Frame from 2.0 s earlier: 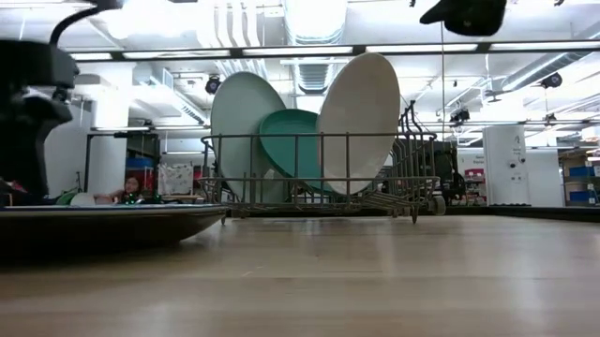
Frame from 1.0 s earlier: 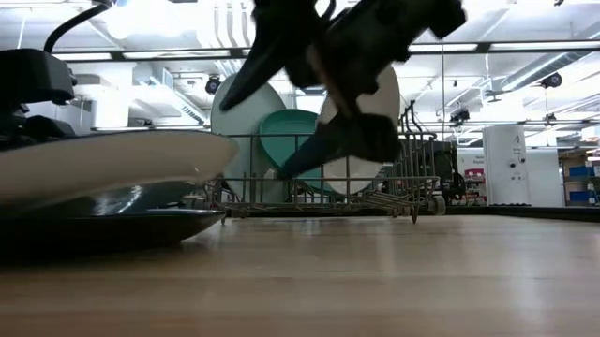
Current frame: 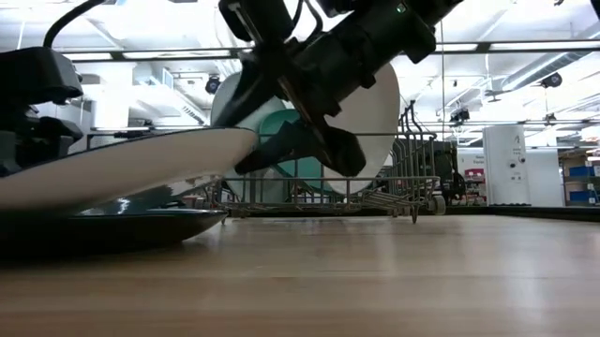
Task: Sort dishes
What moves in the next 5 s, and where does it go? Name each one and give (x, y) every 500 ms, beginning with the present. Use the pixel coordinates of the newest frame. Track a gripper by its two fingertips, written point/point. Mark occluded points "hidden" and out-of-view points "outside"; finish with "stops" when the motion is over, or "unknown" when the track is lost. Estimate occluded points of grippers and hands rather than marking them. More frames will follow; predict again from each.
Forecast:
white floral patterned plate: (112, 171) (125, 188) (131, 163) (140, 137) (205, 84) (271, 32) (303, 13) (284, 46) (271, 76) (266, 116) (264, 129)
robot's left gripper: (80, 214)/(51, 226) (91, 207)/(65, 217) (102, 145)/(79, 144) (121, 87)/(100, 82) (138, 16)/(119, 7) outside outside outside (137, 4)/(140, 11) (134, 13)/(137, 18) (133, 17)/(136, 23)
robot's right gripper: (207, 126)/(234, 161) (241, 166)/(243, 168) (235, 127)/(235, 127) (233, 94)/(233, 94) (238, 61)/(238, 61) outside outside outside (279, 27)/(279, 27) (268, 56)/(268, 56) (264, 80)/(264, 80)

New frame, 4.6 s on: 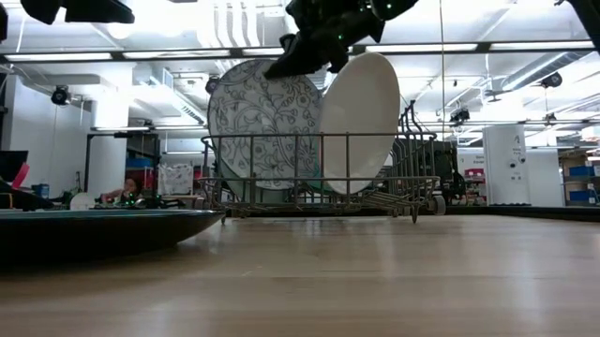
white floral patterned plate: (265, 124) (264, 130) (264, 136) (265, 144) (266, 149) stops
blue plate with white flower: (58, 231) (58, 231) (58, 231) (58, 231) (58, 231) (58, 231) (58, 231) (58, 231) (60, 231) (69, 226) (81, 217)
robot's left gripper: (134, 14)/(137, 20) (133, 17)/(136, 23) (133, 17)/(136, 23) (133, 18)/(136, 23) (133, 22)/(135, 28) (132, 36)/(127, 34) (117, 76)/(97, 69) (87, 152)/(57, 151) (56, 204)/(14, 215) (60, 229)/(18, 246) (70, 243)/(31, 255)
robot's right gripper: (267, 64)/(267, 64) (263, 82)/(263, 82) (263, 83)/(263, 83) (265, 87)/(263, 86) (271, 83)/(267, 81) (294, 28)/(291, 31) (340, 1)/(337, 13) outside (335, 62)/(342, 92) (269, 139)/(297, 180) (241, 198)/(280, 238)

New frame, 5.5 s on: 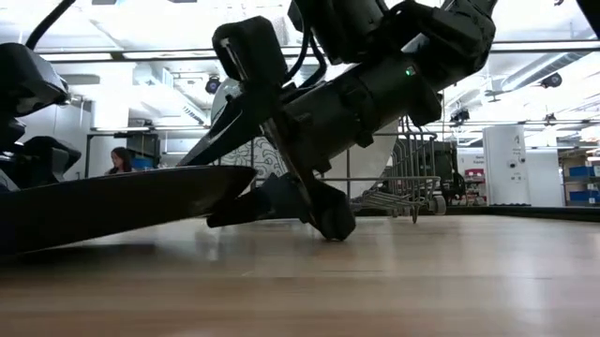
blue plate with white flower: (94, 208) (119, 190) (144, 171) (204, 119) (305, 0) (327, 2) (300, 11) (283, 58) (277, 93) (278, 119) (277, 130)
robot's left gripper: (81, 237)/(45, 246) (118, 190)/(91, 196) (140, 58)/(108, 45) outside outside (138, 27)/(128, 33) (142, 12)/(141, 21) stops
robot's right gripper: (182, 179)/(213, 224) (197, 199)/(204, 208) (198, 177)/(201, 181) (256, 102)/(258, 105) outside outside outside (279, 8)/(279, 8) (267, 51)/(267, 51) (265, 78)/(265, 78) (267, 81)/(266, 81)

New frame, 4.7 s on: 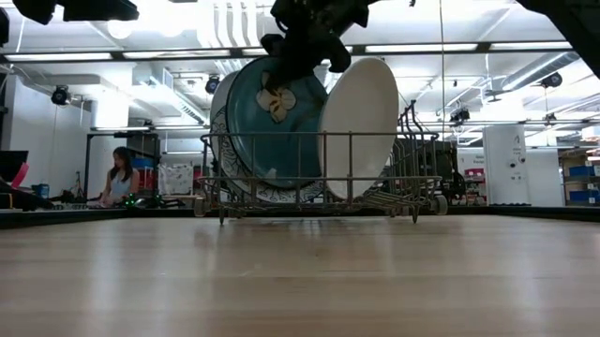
blue plate with white flower: (278, 123) (276, 136) (272, 139) stops
robot's left gripper: (139, 11)/(141, 17) (139, 11)/(141, 17) (139, 11)/(141, 17) (139, 11)/(141, 17) outside outside outside outside (172, 9)/(172, 8) (172, 11)/(172, 11) (187, 36)/(187, 36)
robot's right gripper: (266, 81)/(266, 81) (269, 82)/(265, 81) (270, 74)/(263, 72) (276, 65)/(274, 65) (308, 5)/(304, 9) outside outside outside outside outside outside

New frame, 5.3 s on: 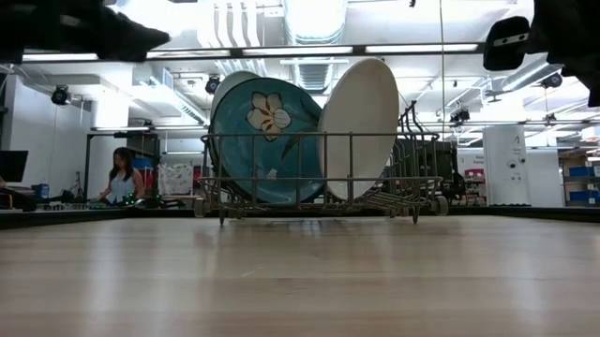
robot's left gripper: (176, 39)/(176, 39) (143, 53)/(143, 53) (125, 104)/(125, 104) (126, 103)/(126, 103) (123, 101)/(123, 101) (123, 112)/(123, 112) stops

